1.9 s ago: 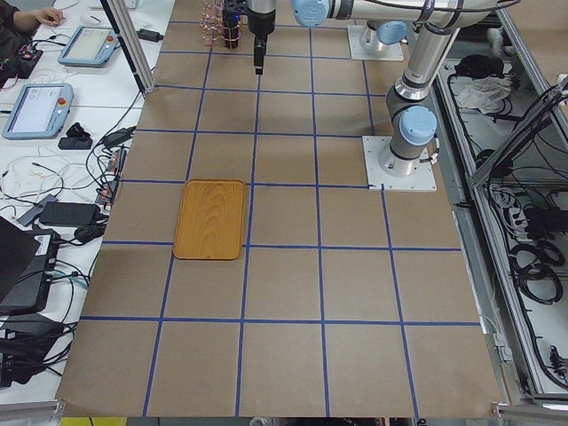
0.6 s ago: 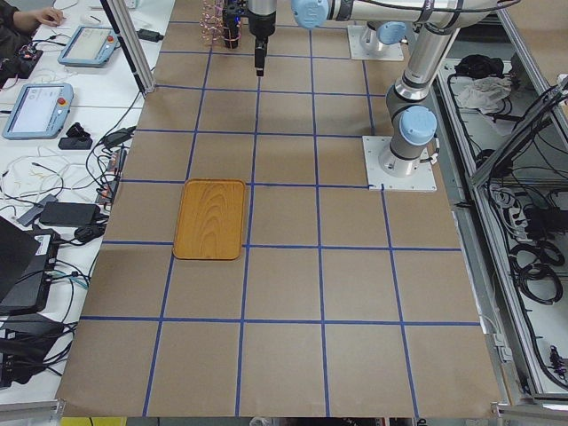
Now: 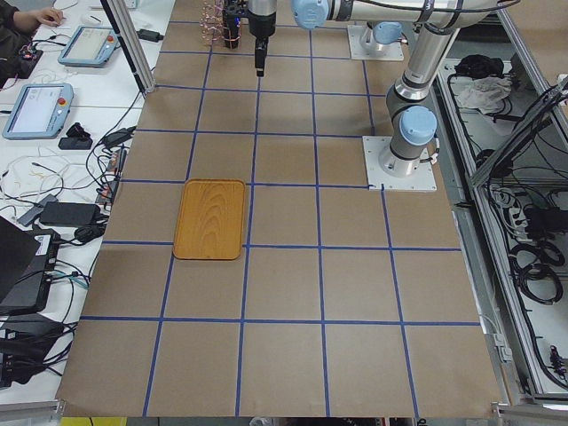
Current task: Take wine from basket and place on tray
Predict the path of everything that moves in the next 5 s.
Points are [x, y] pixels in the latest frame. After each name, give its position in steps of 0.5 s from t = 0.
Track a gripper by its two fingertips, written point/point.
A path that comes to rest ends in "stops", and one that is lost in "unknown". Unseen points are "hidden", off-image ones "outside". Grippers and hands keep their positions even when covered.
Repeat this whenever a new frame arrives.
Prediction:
dark wine bottle: hidden hidden hidden hidden hidden hidden hidden [261, 31] [265, 47] [269, 66] [272, 75]
robot's left gripper: [261, 76]/[263, 59] [261, 76]/[263, 59] [261, 76]/[263, 59] [261, 76]/[263, 59] [261, 76]/[263, 59] [261, 77]/[263, 59] [261, 78]/[263, 60] [260, 77]/[263, 59] [262, 78]/[264, 60] [265, 85]/[266, 67] [265, 94]/[264, 75]
robot's right gripper: outside outside outside outside outside outside outside outside [268, 19]/[270, 14] [271, 44]/[274, 39] [277, 58]/[280, 53]

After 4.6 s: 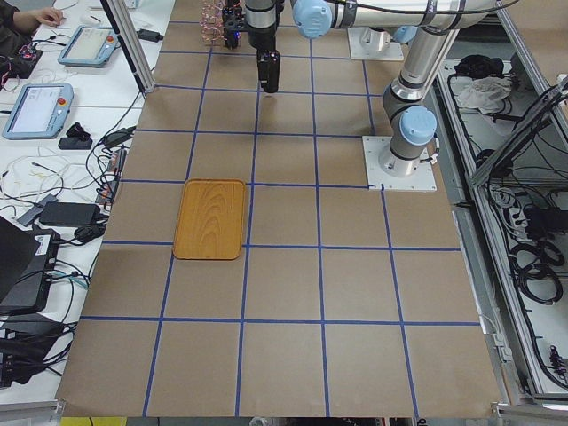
dark wine bottle: [270, 68] [272, 76] [274, 84] [275, 89] stops
robot's left gripper: [265, 87]/[265, 69] [265, 94]/[264, 75] [265, 94]/[264, 75] [265, 94]/[264, 75] [266, 98]/[265, 80] [264, 98]/[263, 81] [258, 83]/[259, 66] [263, 67]/[266, 50] [267, 61]/[271, 45] [269, 72]/[273, 56] [270, 75]/[274, 61]
robot's right gripper: [272, 46]/[274, 41] [277, 59]/[280, 54] [276, 65]/[278, 60] [276, 66]/[279, 60] [274, 66]/[282, 52] [271, 41]/[277, 28] outside outside stops

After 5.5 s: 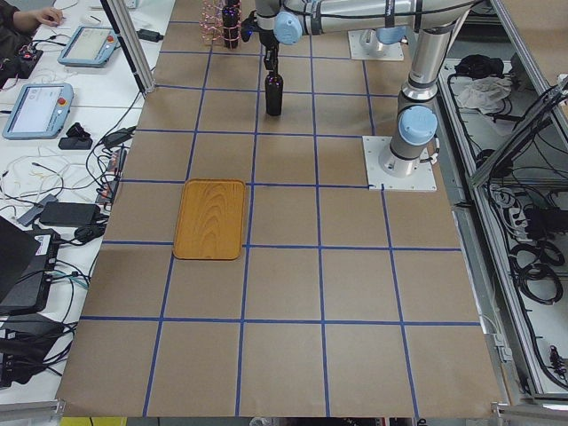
dark wine bottle: [273, 91] [266, 89] [258, 89] [230, 119] [216, 149] [209, 179] [205, 195] stops
robot's left gripper: [273, 76]/[276, 64] [275, 74]/[276, 69] [258, 69]/[260, 64] [228, 97]/[231, 90] [208, 140]/[212, 133] [202, 172]/[207, 164] [203, 182]/[207, 174] [203, 186]/[209, 175] [206, 161]/[218, 139] [227, 99]/[235, 80] [247, 70]/[251, 53]

